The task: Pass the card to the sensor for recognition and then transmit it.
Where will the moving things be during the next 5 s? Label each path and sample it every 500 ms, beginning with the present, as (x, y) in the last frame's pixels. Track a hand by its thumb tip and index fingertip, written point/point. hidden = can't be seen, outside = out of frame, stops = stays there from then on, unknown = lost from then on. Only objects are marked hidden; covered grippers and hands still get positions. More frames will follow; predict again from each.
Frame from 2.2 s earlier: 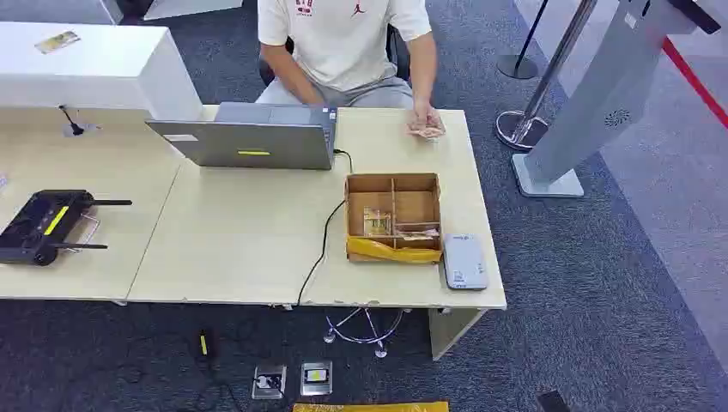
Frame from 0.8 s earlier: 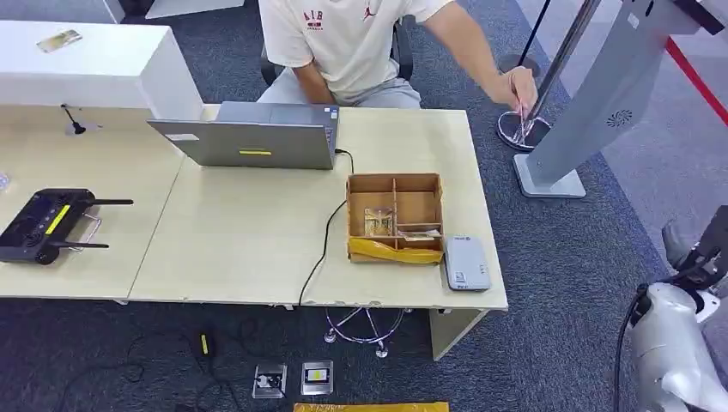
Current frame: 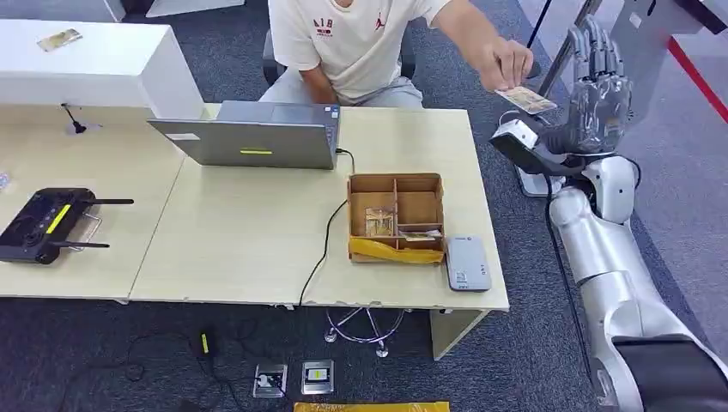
printed card: (527, 100) (497, 93) (468, 85) (476, 117) (486, 162) (493, 210) (490, 227) (485, 243) (483, 256) (485, 261) (493, 242)
hand (human) on the left: (502, 89)/(512, 86) (477, 88)/(487, 86) (453, 88)/(463, 86) (451, 125)/(461, 123) (451, 147)/(460, 146) (450, 148)/(459, 146) (443, 146)/(453, 146) (439, 145)/(451, 145) (440, 146)/(452, 145) (440, 146)/(452, 146) (446, 143)/(456, 142)
right hand (robot): (544, 123)/(573, 31) (516, 97)/(536, 26) (488, 72)/(498, 22) (488, 97)/(495, 49) (492, 138)/(497, 96) (498, 188)/(501, 149) (492, 209)/(497, 167) (484, 225)/(490, 183) (482, 238)/(488, 198) (483, 245)/(489, 205) (495, 225)/(500, 185)

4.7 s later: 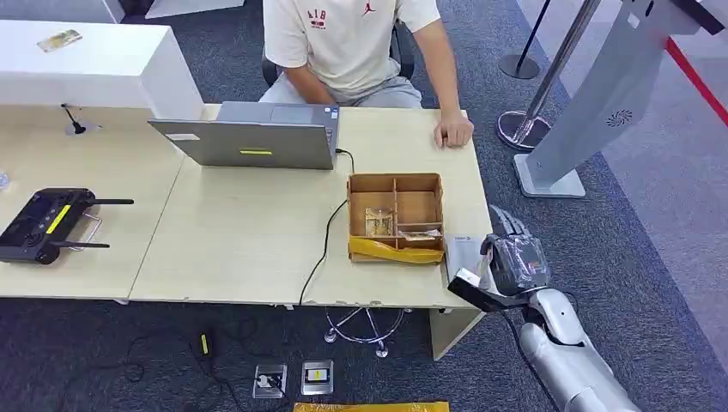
printed card: (486, 262) (497, 229) (498, 178) (496, 122) (494, 67) (473, 94) (453, 122) (432, 149) stops
hand (human) on the left: (440, 146)/(452, 146) (450, 142)/(459, 139) (460, 122)/(469, 117) (470, 99)/(480, 90) (480, 75)/(491, 64) (474, 99)/(487, 95) (468, 123)/(483, 126) (462, 147)/(479, 157) stops
right hand (robot): (483, 247)/(490, 206) (502, 210)/(507, 171) (504, 157)/(512, 118) (500, 101)/(513, 60) (497, 44)/(514, 2) (481, 101)/(502, 56) (464, 157)/(490, 109) (448, 213)/(478, 163) (450, 245)/(474, 187) (445, 255)/(453, 192) (434, 260)/(434, 195)

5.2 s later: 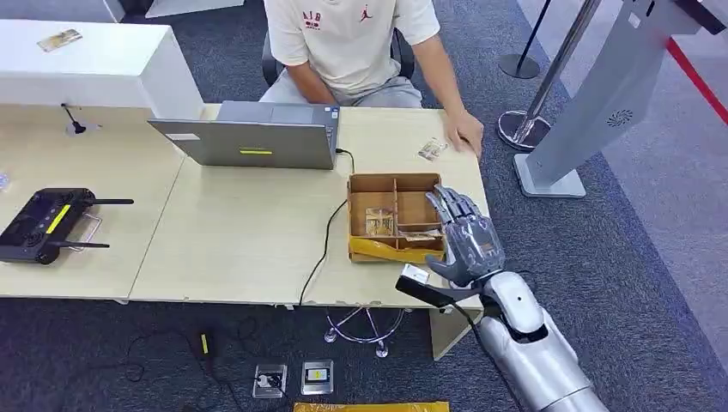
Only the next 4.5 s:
printed card: (419, 236) (419, 236) (419, 236) (419, 236) (421, 236) (424, 230) (440, 206) (457, 168) (471, 104) (464, 66)
hand (human) on the left: (461, 149)/(479, 157) (461, 149)/(479, 157) (461, 149)/(479, 157) (461, 149)/(479, 157) (461, 149)/(479, 157) (461, 149)/(479, 157) (456, 137)/(472, 147) (437, 101)/(452, 119) (435, 115)/(457, 127) (458, 66)/(468, 80)
right hand (robot): (427, 258)/(428, 195) (419, 258)/(421, 196) (423, 261)/(425, 201) (430, 245)/(429, 228) (430, 239)/(428, 226) (433, 231)/(431, 219) (448, 200)/(446, 188) (465, 162)/(460, 153) (475, 100)/(479, 88) (475, 56)/(471, 44)

